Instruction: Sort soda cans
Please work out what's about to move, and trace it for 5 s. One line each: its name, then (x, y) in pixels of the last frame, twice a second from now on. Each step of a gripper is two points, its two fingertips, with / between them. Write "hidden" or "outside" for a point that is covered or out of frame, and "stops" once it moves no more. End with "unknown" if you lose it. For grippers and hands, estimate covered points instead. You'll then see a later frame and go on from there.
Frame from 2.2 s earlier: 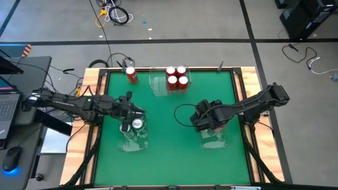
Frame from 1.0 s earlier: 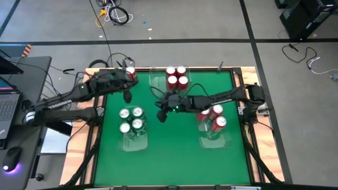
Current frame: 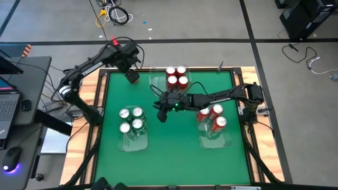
robot's left gripper: (126, 70)/(130, 75) (125, 70)/(131, 76) (123, 71)/(128, 78) (127, 70)/(132, 79) (125, 64)/(132, 74) (126, 66)/(133, 74) (128, 70)/(134, 78) (132, 66)/(136, 73) (147, 72)/(149, 82) (161, 101)/(159, 112) (173, 119)/(169, 130)
robot's right gripper: (153, 105)/(154, 103) (153, 109)/(154, 106) (153, 109)/(154, 106) (152, 110)/(154, 106) (152, 112)/(154, 106) (152, 112)/(154, 106) (152, 112)/(154, 106) (154, 112)/(155, 106) (177, 109)/(178, 105) (193, 114)/(195, 110) (203, 123)/(205, 119)

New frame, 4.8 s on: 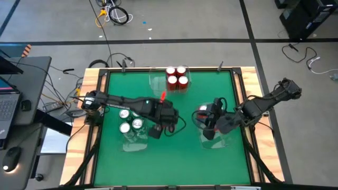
red soda can: hidden (193, 128) (184, 126) hidden (184, 119) (187, 116) (190, 114) stops
red soda can: (202, 113) (202, 113) (202, 113) (202, 113) (201, 110) (200, 108) (200, 106) (199, 105) stops
red soda can: hidden (215, 112) (215, 112) (215, 112) (214, 113) (213, 113) (211, 113) (209, 113) stops
red soda can: (218, 125) hidden (218, 125) (218, 125) (213, 125) (208, 124) (205, 123) (201, 122) (199, 122) stops
clear plastic bin: (213, 126) (213, 126) (213, 126) (213, 126) (207, 124) (202, 122) (199, 120) (196, 119) (194, 117) stops
robot's left gripper: (167, 115)/(163, 125) (189, 118)/(186, 130) (180, 117)/(176, 128) (168, 115)/(164, 126) (170, 113)/(166, 123) (184, 105)/(182, 116) (189, 106)/(185, 117) (187, 107)/(183, 116) (187, 107)/(183, 117) (188, 106)/(184, 117) (187, 100)/(183, 112)
robot's right gripper: (196, 119)/(198, 115) (209, 126)/(210, 121) (231, 134)/(231, 134) (235, 137)/(235, 137) (222, 143)/(222, 143) (213, 139)/(213, 139) (222, 129)/(222, 129) (221, 122)/(221, 122) (219, 122)/(219, 122) stops

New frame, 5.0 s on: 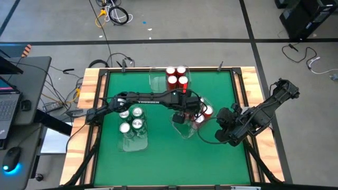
red soda can: (190, 113) (189, 112) (189, 112) (189, 112) (189, 112) (189, 112) hidden (197, 107) (203, 105) (208, 103) (209, 100)
red soda can: (198, 104) (198, 104) (198, 104) (198, 104) (198, 104) (198, 104) (199, 103) (206, 101) (213, 100) (219, 99) (219, 98)
red soda can: (206, 113) (206, 113) (206, 113) (206, 113) (206, 113) hidden (208, 113) (213, 111) (219, 111) (223, 110) (223, 109)
red soda can: (198, 121) (198, 121) (198, 121) (198, 121) (198, 121) (198, 121) (199, 120) (204, 116) (208, 115) (212, 113) (212, 111)
clear plastic bin: (193, 117) (193, 117) (192, 116) (192, 116) (192, 116) (192, 116) (194, 115) (200, 111) (205, 109) (209, 107) (209, 106)
robot's left gripper: (187, 100)/(183, 112) (181, 101)/(177, 111) (173, 115)/(173, 115) (174, 112)/(174, 112) (157, 117)/(157, 117) (147, 123)/(147, 123) (144, 126)/(144, 126) (143, 128)/(143, 128) (142, 131)/(142, 131) stops
robot's right gripper: (217, 122)/(217, 122) (214, 121)/(214, 121) (206, 124)/(206, 124) (198, 132)/(198, 132) (181, 129)/(181, 129) (165, 127)/(165, 127) (166, 122)/(166, 122) (173, 109)/(173, 109) (182, 101)/(182, 101) (187, 101)/(187, 101) (192, 130)/(192, 130)

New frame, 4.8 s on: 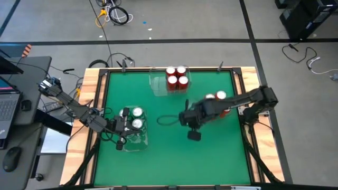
red soda can: (208, 101) (209, 99) (213, 94) (217, 91) (220, 88) (219, 82) (218, 75) stops
red soda can: (219, 99) (221, 98) (224, 96) (229, 92) (231, 89) (230, 82) (228, 74) stops
red soda can: (223, 109) (223, 108) (224, 106) (228, 102) (230, 99) (230, 92) (230, 84) stops
red soda can: (212, 112) (211, 110) (212, 105) (217, 101) (219, 98) (219, 92) (219, 84) stops
clear plastic bin: (209, 106) (210, 105) (212, 100) (217, 96) (219, 93) (219, 87) (219, 80) stops
robot's left gripper: (142, 131)/(142, 131) (142, 131)/(142, 131) (142, 131)/(142, 131) (142, 131)/(142, 131) (142, 131)/(142, 131) (142, 131)/(142, 131) (142, 131)/(142, 131) (142, 131)/(142, 131) (142, 116)/(142, 116) (146, 140)/(146, 140) (147, 149)/(147, 149)
robot's right gripper: (190, 125)/(190, 125) (197, 122)/(197, 122) (205, 113)/(205, 113) (213, 108)/(213, 108) (221, 110)/(221, 110) (225, 98)/(225, 98) (225, 92)/(225, 92) (223, 90)/(223, 90) (211, 92)/(211, 92) (192, 100)/(192, 100) (189, 103)/(189, 103)

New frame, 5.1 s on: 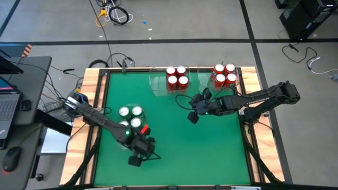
clear plastic bin: (131, 127) (124, 120) (122, 119) (122, 119) (122, 119) (121, 120) (120, 120) (120, 120) (121, 120) (125, 121) (130, 121)
green soda can: (126, 115) (126, 107) (126, 105) (126, 105) (126, 106) (126, 106) (126, 107) (126, 107) (127, 107) (132, 108) (139, 109)
green soda can: (138, 114) (137, 111) (137, 111) (137, 111) (136, 112) (136, 113) (135, 113) (135, 113) (136, 114) (140, 116) (145, 118)
green soda can: (126, 128) (120, 119) (119, 117) (119, 117) (118, 117) (117, 118) (117, 118) (117, 118) (118, 118) (122, 117) (127, 117)
green soda can: (138, 126) (131, 122) (129, 120) (129, 120) (129, 121) (128, 122) (127, 122) (127, 122) (128, 123) (131, 124) (136, 125)
robot's left gripper: (145, 149)/(145, 149) (125, 143)/(125, 143) (122, 143)/(122, 143) (122, 144)/(122, 144) (123, 144)/(123, 144) (122, 146)/(122, 146) (123, 145)/(123, 145) (123, 145)/(123, 145) (123, 145)/(123, 145) (122, 145)/(122, 145) (125, 146)/(125, 146)
robot's right gripper: (189, 103)/(189, 103) (188, 104)/(188, 104) (158, 111)/(159, 109) (144, 106)/(145, 104) (144, 106)/(144, 106) (145, 125)/(145, 124) (142, 119)/(142, 114) (143, 118)/(142, 113) (144, 117)/(142, 112) (148, 120)/(147, 116) (154, 126)/(153, 121)

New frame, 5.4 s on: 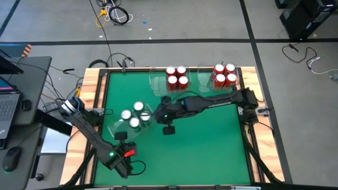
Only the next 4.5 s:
clear plastic bin: (131, 121) (130, 115) (131, 112) (130, 108) (129, 104) (128, 104) (127, 104) (124, 101) stops
green soda can: (140, 110) (143, 106) (144, 105) (144, 102) (144, 100) (144, 99) (143, 99) hidden (137, 94) (137, 94)
green soda can: (146, 119) (145, 117) (145, 116) (143, 113) (142, 111) (141, 110) (139, 109) (136, 105) stops
green soda can: (128, 117) (129, 110) (130, 107) (131, 102) (132, 97) (131, 97) (129, 97) (124, 96) stops
green soda can: (136, 125) (134, 120) (134, 117) (131, 112) (129, 108) (129, 108) (127, 107) (124, 106) stops
robot's left gripper: (129, 149)/(129, 149) (119, 133)/(119, 133) (125, 133)/(125, 133) (143, 130)/(143, 130) (137, 120)/(137, 120) (162, 121)/(162, 121) (158, 104)/(158, 104) (148, 91)/(148, 91) (140, 110)/(140, 110) (118, 120)/(118, 120)
robot's right gripper: (158, 120)/(158, 117) (164, 116)/(164, 116) (169, 121)/(169, 121) (178, 118)/(178, 118) (185, 117)/(185, 117) stops

